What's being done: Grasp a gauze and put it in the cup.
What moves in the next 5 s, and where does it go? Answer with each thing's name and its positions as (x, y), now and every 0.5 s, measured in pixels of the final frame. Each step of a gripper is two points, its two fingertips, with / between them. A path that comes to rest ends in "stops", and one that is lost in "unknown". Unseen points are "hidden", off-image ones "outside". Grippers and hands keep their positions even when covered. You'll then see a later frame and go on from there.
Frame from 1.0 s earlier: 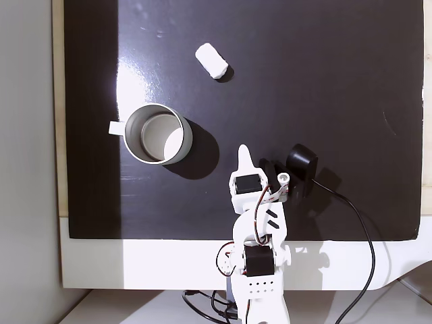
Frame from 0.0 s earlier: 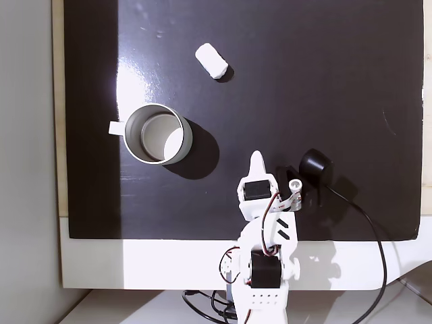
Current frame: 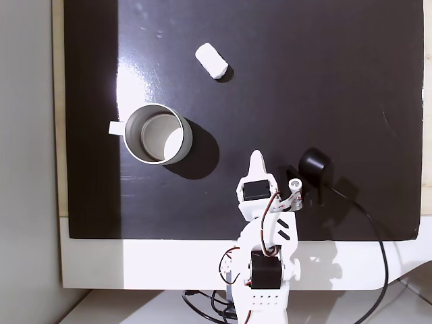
gripper: (260, 151)/(260, 151) (270, 120)/(269, 117) (286, 89)/(274, 75) (273, 72)/(251, 64) (255, 58)/(232, 58) (227, 47)/(207, 51) (219, 59)/(201, 63) (221, 62)/(211, 65) (222, 66)/(217, 67) (221, 54)/(216, 55) (219, 38)/(213, 39)

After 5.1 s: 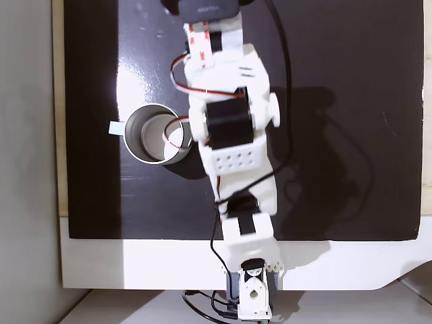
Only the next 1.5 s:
gripper: (217, 42)/(211, 43) (190, 95)/(185, 97) (168, 123)/(163, 124) (158, 131)/(153, 132)

